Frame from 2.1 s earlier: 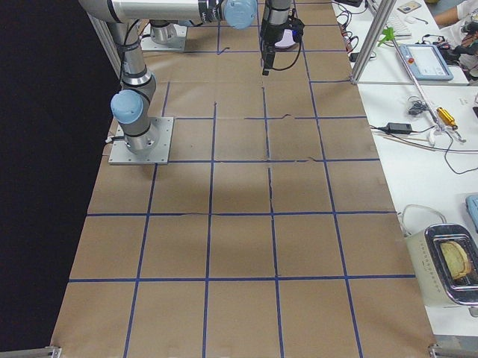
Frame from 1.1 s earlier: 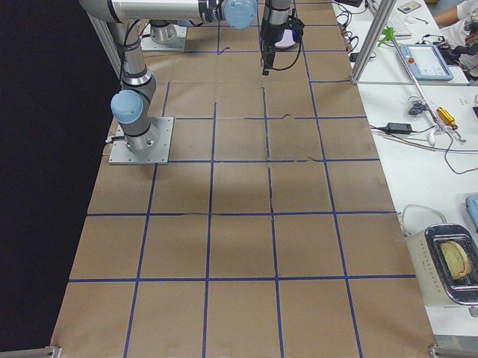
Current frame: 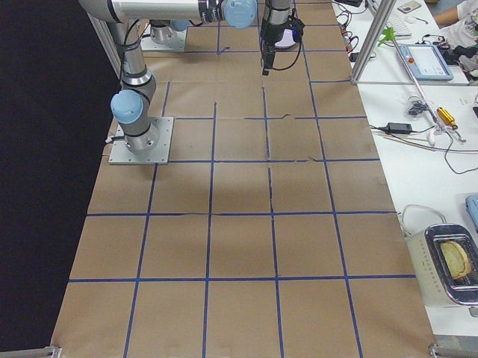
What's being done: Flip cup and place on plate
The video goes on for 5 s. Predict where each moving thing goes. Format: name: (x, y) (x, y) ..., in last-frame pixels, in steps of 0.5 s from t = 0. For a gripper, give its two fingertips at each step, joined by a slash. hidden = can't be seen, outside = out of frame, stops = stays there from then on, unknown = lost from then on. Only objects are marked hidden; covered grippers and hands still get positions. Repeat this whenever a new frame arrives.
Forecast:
robot's left gripper: outside outside outside (267, 8)/(267, 8) (269, 19)/(269, 20) (267, 24)/(266, 24) (268, 18)/(265, 23) (263, 3)/(260, 11) outside outside outside

